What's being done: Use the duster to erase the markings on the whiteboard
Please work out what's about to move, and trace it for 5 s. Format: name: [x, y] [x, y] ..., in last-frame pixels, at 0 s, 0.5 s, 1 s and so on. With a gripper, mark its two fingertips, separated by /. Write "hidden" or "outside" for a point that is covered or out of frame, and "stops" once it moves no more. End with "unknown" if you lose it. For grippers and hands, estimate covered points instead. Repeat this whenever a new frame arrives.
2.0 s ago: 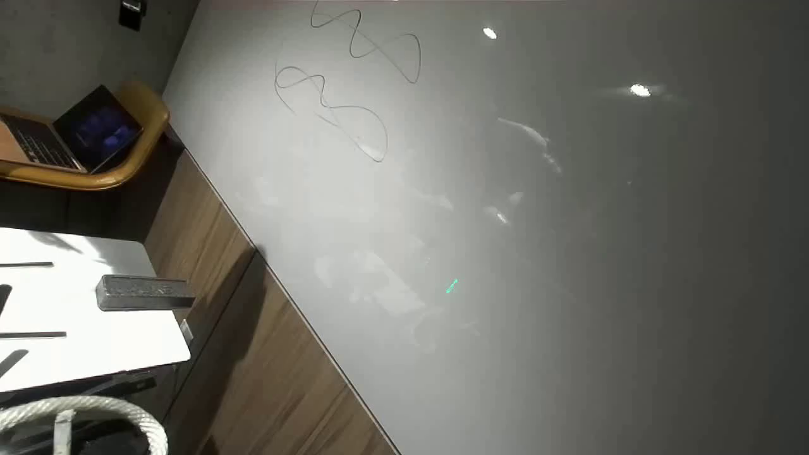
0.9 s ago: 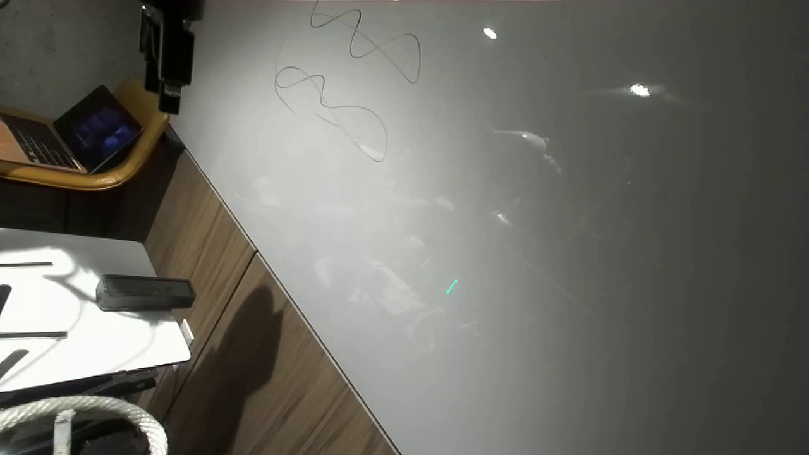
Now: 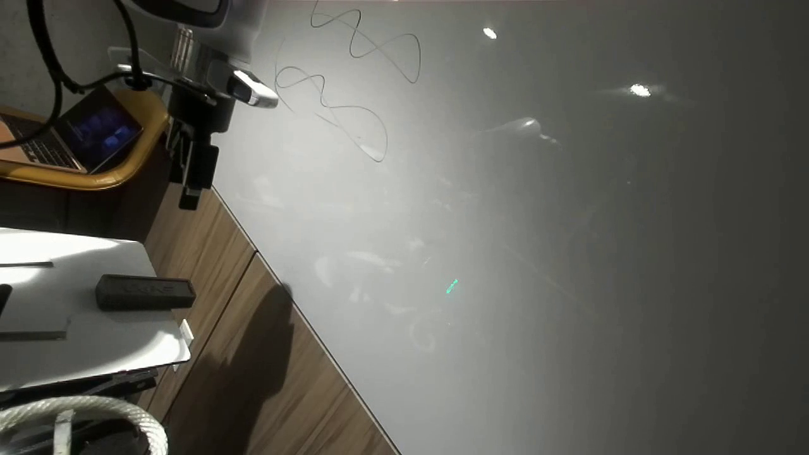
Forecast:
black duster: [145, 293] [145, 293] [145, 293] [145, 293] [145, 293] [147, 294] [147, 291] [157, 274] [167, 258] [190, 207] [238, 87]
gripper: [188, 208]/[176, 184] [173, 246]/[165, 220] [159, 279]/[151, 250] [144, 300]/[137, 270] [136, 307]/[129, 277] [133, 305]/[129, 287] [141, 301]/[132, 273] [144, 299]/[137, 274] [151, 291]/[145, 275] [189, 214]/[180, 202] [241, 88]/[227, 80]

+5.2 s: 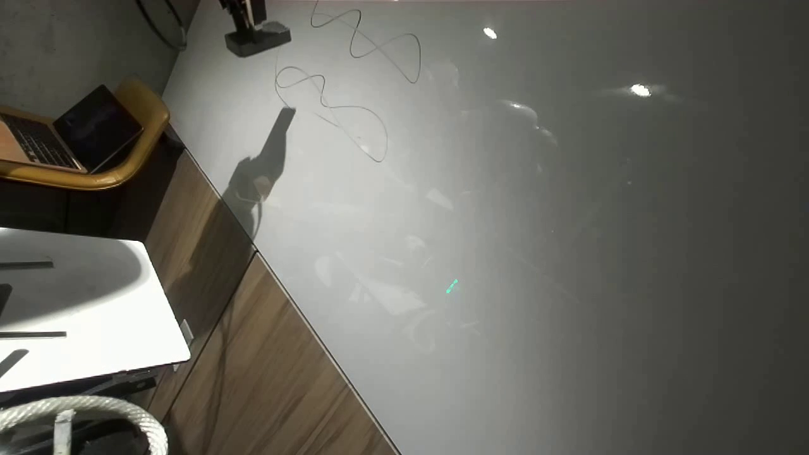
black duster: [258, 39] [298, 2] [300, 4] [300, 8] [309, 14] [343, 23] [383, 33] [449, 50] [451, 63] [393, 34] [345, 11]
gripper: [259, 42]/[245, 35] outside [320, 1]/outside [301, 18]/[288, 15] [306, 19]/[293, 17] [336, 23]/[322, 24] [385, 36]/[370, 40] [465, 59]/[447, 62] [450, 74]/[435, 74] [389, 38]/[376, 35] [343, 20]/[330, 17]

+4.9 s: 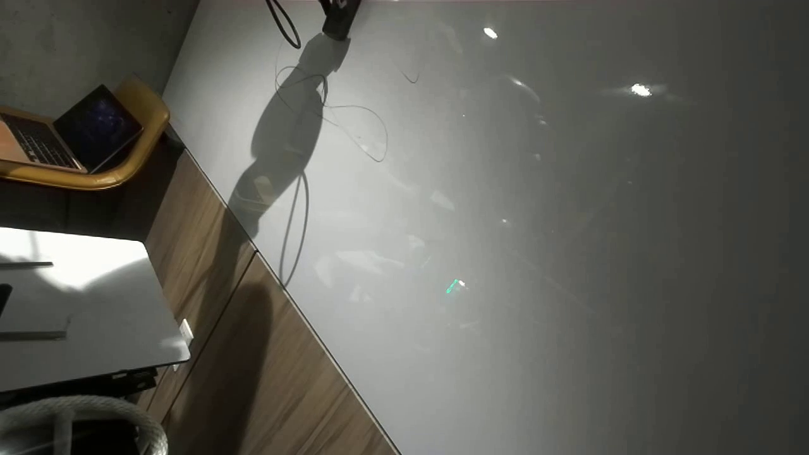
black duster: [343, 9] [357, 26] [412, 44] [478, 63] [439, 75] [418, 64] [371, 51] [320, 48] [286, 45] [278, 46] [285, 59]
gripper: [345, 17]/[331, 14] [354, 31]/[340, 29] [416, 52]/[399, 53] [481, 73]/[462, 73] [439, 84]/[423, 82] [420, 73]/[405, 71] [370, 60]/[356, 57] [320, 56]/[307, 51] [285, 52]/[272, 48] [280, 52]/[267, 49] [286, 66]/[274, 63]

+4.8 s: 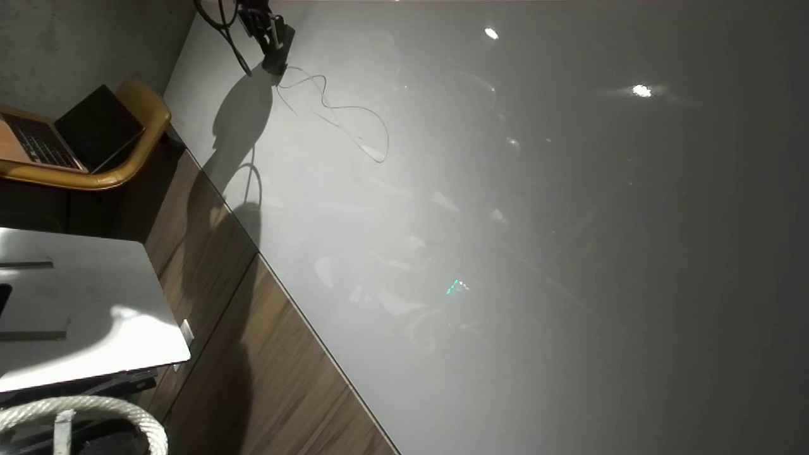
black duster: [279, 49] [294, 73] [325, 90] [371, 113] [392, 134] [383, 147] [374, 161] [376, 150] [364, 136] [337, 118] [309, 101]
gripper: [282, 57]/[269, 54] [296, 80]/[284, 78] [325, 95]/[314, 94] [364, 120]/[354, 116] [423, 157]/[411, 149] [401, 150]/[390, 143] [373, 173]/[361, 165] [382, 153]/[370, 147] [366, 147]/[354, 141] [339, 127]/[327, 123] [310, 109]/[298, 106]

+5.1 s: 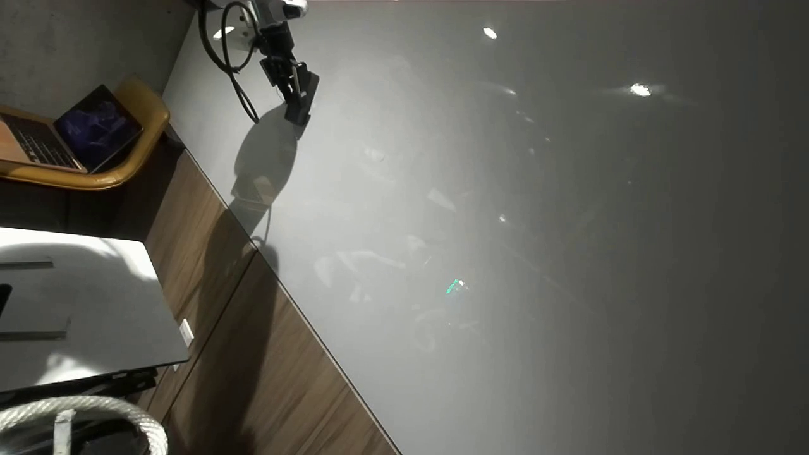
black duster: [302, 97] [277, 74] [271, 49] [283, 35] [301, 56] [312, 98] [264, 117] [211, 142] [158, 180] [112, 215] [91, 231]
gripper: [304, 106]/[292, 103] [277, 79]/[265, 76] [273, 55]/[259, 52] [289, 40]/[274, 38] [308, 60]/[294, 60] [318, 112]/[304, 111] [256, 118]/[245, 115] [227, 146]/[222, 141] [158, 190]/[158, 182] [93, 219]/[93, 208] [79, 237]/[74, 223]

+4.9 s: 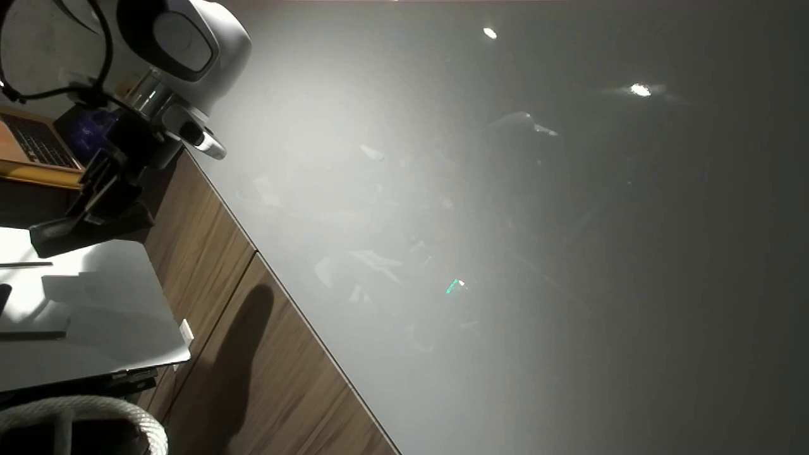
black duster: [92, 230] [84, 240] [102, 241] [137, 249] [148, 259] [137, 266] [128, 269] [129, 273] [133, 282] stops
gripper: [80, 236]/[76, 221] [73, 245]/[67, 230] [89, 248]/[82, 231] [133, 253]/[126, 237] [143, 267]/[135, 251] [131, 272]/[123, 255] [122, 276]/[113, 259] [123, 278]/[113, 260] [133, 281]/[116, 253] [150, 280]/[129, 253] [191, 229]/[167, 205]

